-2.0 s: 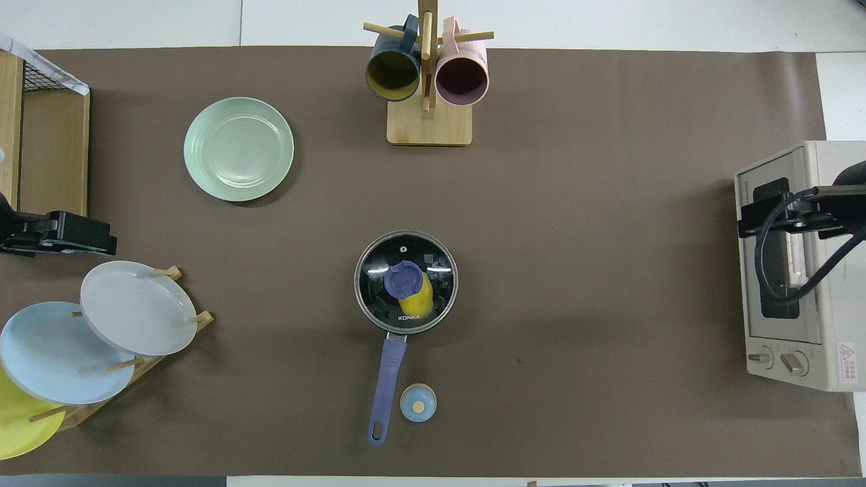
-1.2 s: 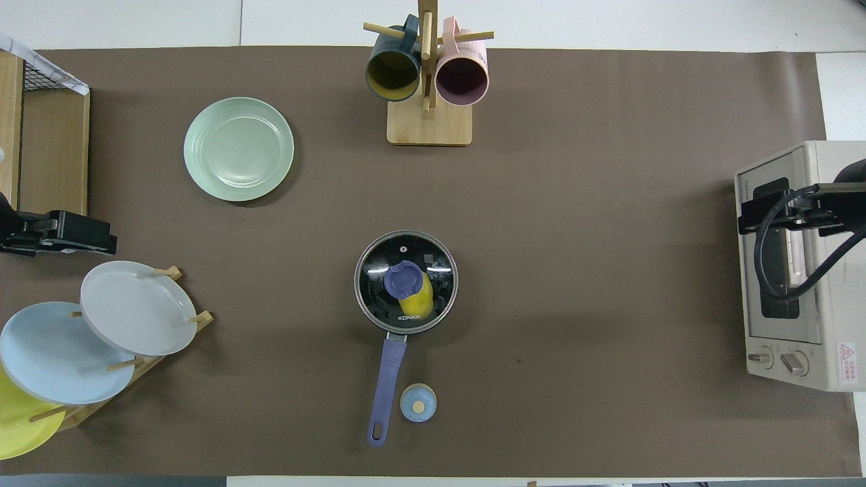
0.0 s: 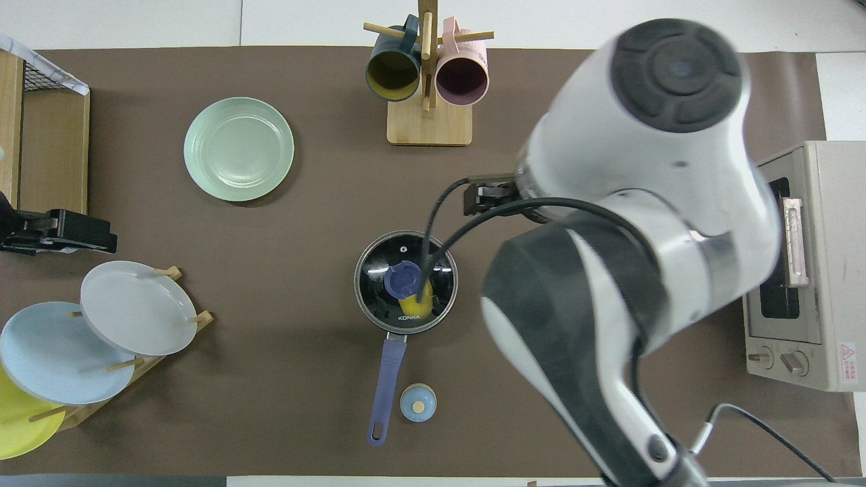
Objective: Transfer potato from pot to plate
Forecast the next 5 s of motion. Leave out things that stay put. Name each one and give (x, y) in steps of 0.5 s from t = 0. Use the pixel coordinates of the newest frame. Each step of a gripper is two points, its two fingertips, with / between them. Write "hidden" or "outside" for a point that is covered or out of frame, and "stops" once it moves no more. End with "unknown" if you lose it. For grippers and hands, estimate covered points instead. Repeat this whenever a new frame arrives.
glass lid with blue knob: (406, 281) hidden hidden hidden (406, 281) (406, 281) hidden (489, 216) (585, 207) (630, 221) (640, 233)
robot's left gripper: (108, 242)/(31, 246) (120, 231)/(43, 238) (125, 231)/(49, 238) (127, 231)/(51, 238) (127, 231)/(52, 238) (130, 231)/(55, 238) (131, 231)/(57, 238) (179, 235)/(105, 242) (321, 259)/(255, 273) (407, 277)/(352, 292) (417, 276)/(366, 290)
robot's right gripper: (467, 231)/(404, 230) (417, 238)/(359, 237) (426, 251)/(371, 250) (429, 273)/(374, 274) (429, 276)/(378, 277) (421, 279)/(384, 280) (427, 268)/(389, 269) (510, 213)/(470, 218) (612, 193)/(574, 200) (652, 211)/(618, 219) (669, 228)/(637, 236)

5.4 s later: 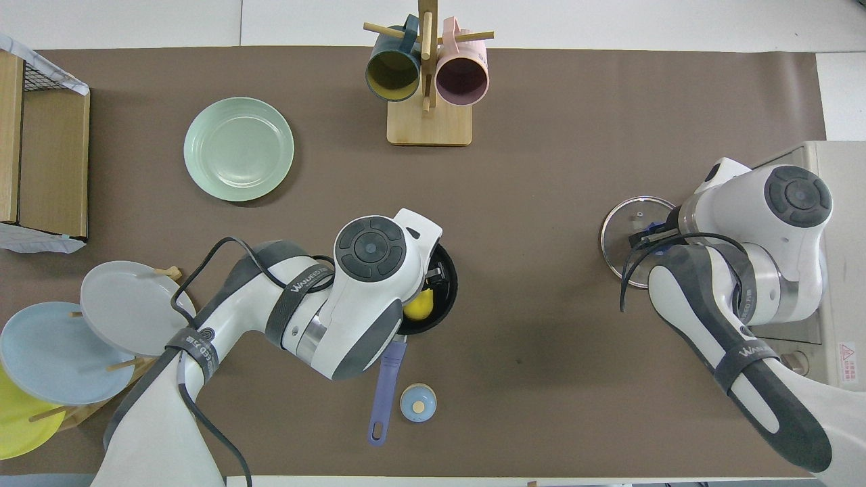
yellow potato: (414, 294) (414, 294) (414, 294) (414, 292) (378, 264) (285, 201) (221, 151) (227, 149) (231, 147) stops
robot's left gripper: (427, 281)/(378, 295) (435, 285)/(388, 299) (435, 285)/(389, 299) (427, 287)/(397, 296) (416, 265)/(382, 276) (283, 178)/(244, 189) (232, 141)/(200, 147) (235, 140)/(205, 144) (242, 143)/(212, 146) (246, 139)/(198, 144) (197, 131)/(139, 137)
robot's right gripper: (669, 232)/(635, 241) (691, 218)/(642, 231) (766, 204)/(704, 217) (812, 222)/(740, 233) (828, 223)/(756, 231) (832, 227)/(759, 234) (836, 231)/(759, 234) (837, 231)/(760, 234) (840, 232)/(764, 234) stops

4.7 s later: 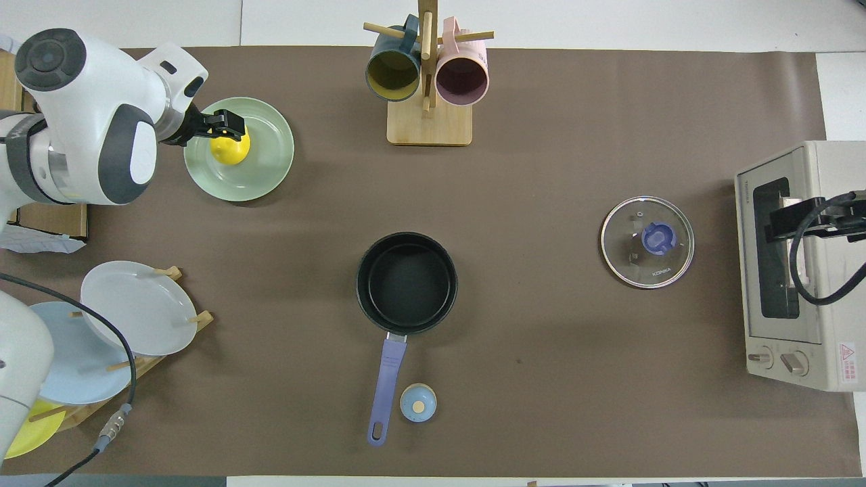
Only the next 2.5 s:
robot's left gripper: (232, 133)/(182, 139) (152, 141)/(84, 149) (106, 199)/(28, 210) (119, 224)/(43, 227) (114, 237)/(36, 239) (118, 228)/(43, 231)

